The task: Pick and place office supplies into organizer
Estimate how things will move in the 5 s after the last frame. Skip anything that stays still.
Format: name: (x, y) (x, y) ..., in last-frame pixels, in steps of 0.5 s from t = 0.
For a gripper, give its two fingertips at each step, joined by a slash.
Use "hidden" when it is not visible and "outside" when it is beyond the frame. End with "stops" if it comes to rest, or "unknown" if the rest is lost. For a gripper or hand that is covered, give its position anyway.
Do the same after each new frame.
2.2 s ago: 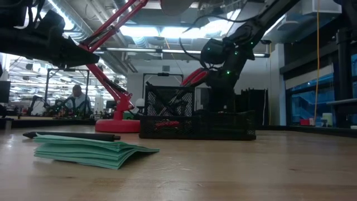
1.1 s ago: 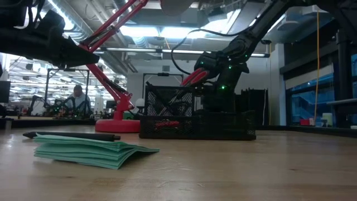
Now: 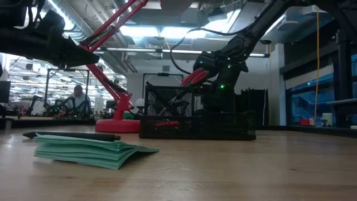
robot's right gripper: (206, 132)/(206, 132) (203, 125)/(204, 125) (205, 125)/(205, 125) (209, 124)/(211, 122) (208, 124)/(211, 121) (206, 124)/(210, 120) (205, 123)/(212, 122) (207, 123)/(213, 123) (207, 123)/(213, 122) (207, 132)/(213, 131) (208, 132)/(212, 132)

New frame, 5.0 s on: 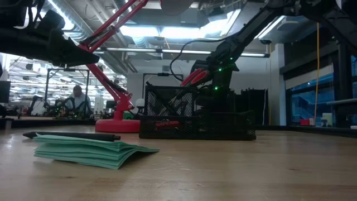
black pen: (228, 133) (228, 133) (228, 133) (228, 133) (227, 131) (227, 123) (228, 117) (230, 93) (244, 56) (243, 27) (201, 32)
robot's right gripper: (208, 132)/(212, 132) (208, 132)/(212, 132) (209, 133)/(211, 132) (210, 136)/(211, 136) (209, 126)/(210, 125) (207, 114)/(207, 114) (208, 113)/(208, 113) (208, 90)/(209, 91) (223, 49)/(223, 49) (220, 17)/(220, 18) (181, 13)/(181, 14)

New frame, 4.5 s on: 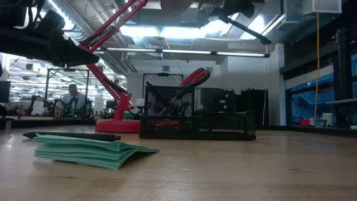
black pen: (243, 27) (201, 32) (173, 36) (158, 51) (155, 64) (157, 69) (167, 90) (168, 99) stops
robot's right gripper: (220, 17)/(220, 18) (181, 13)/(181, 14) (154, 16)/(154, 17) (141, 28)/(141, 29) (138, 41)/(138, 42) (141, 49)/(142, 49) (151, 72)/(151, 72) (157, 83)/(157, 84) (156, 83)/(157, 84) (165, 66)/(167, 70) (197, 67)/(196, 72)

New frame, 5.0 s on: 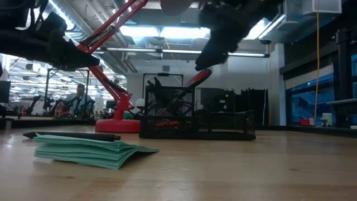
black pen: (168, 100) (180, 102) stops
black mesh desk organizer: (195, 116) (205, 117) stops
red-handled scissors: (185, 92) (195, 92) stops
robot's left gripper: (99, 64)/(99, 63) (99, 68)/(100, 67) (100, 70)/(100, 69) (100, 70)/(100, 69) (100, 69)/(99, 68) (103, 53)/(98, 47) (112, 44)/(101, 36) (131, 58)/(121, 50) (127, 83)/(118, 76) (122, 110)/(113, 106) (118, 116)/(110, 115)
robot's right gripper: (197, 67)/(196, 72) (226, 39)/(223, 48) (249, 54)/(244, 61) (258, 54)/(252, 60) (255, 68)/(251, 73) (254, 70)/(251, 74) (254, 70)/(251, 75) (254, 74)/(252, 79) (255, 76)/(252, 82) (256, 80)/(253, 84) (256, 80)/(253, 84)

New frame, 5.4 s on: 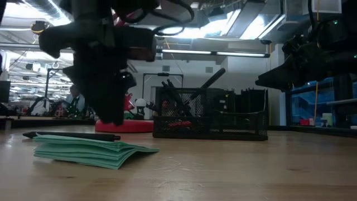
black pen: (72, 136) (72, 136) (72, 136) (72, 136) (72, 136) (72, 136) (72, 136) (110, 103) (154, 65) (190, 40) (190, 61)
robot's left gripper: (120, 123)/(109, 122) (111, 141)/(100, 144) (106, 144)/(99, 147) (102, 145)/(94, 148) (105, 144)/(98, 148) (106, 145)/(101, 147) (108, 144)/(105, 146) (126, 121)/(124, 121) (184, 35)/(185, 34) (203, 18)/(204, 17) (206, 41)/(208, 41)

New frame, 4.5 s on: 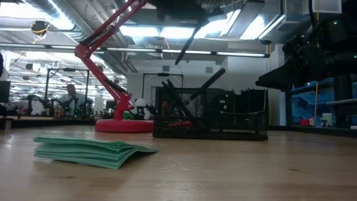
black pen: (190, 40) (190, 61) (186, 78) (181, 91) (182, 99) (183, 105) stops
robot's left gripper: (203, 18)/(204, 17) (206, 41)/(208, 41) (193, 62)/(195, 62) (187, 76)/(189, 76) (192, 88)/(194, 88) (191, 83)/(196, 83) (195, 45)/(198, 45) (162, 39)/(156, 36) (76, 49)/(51, 35) outside outside

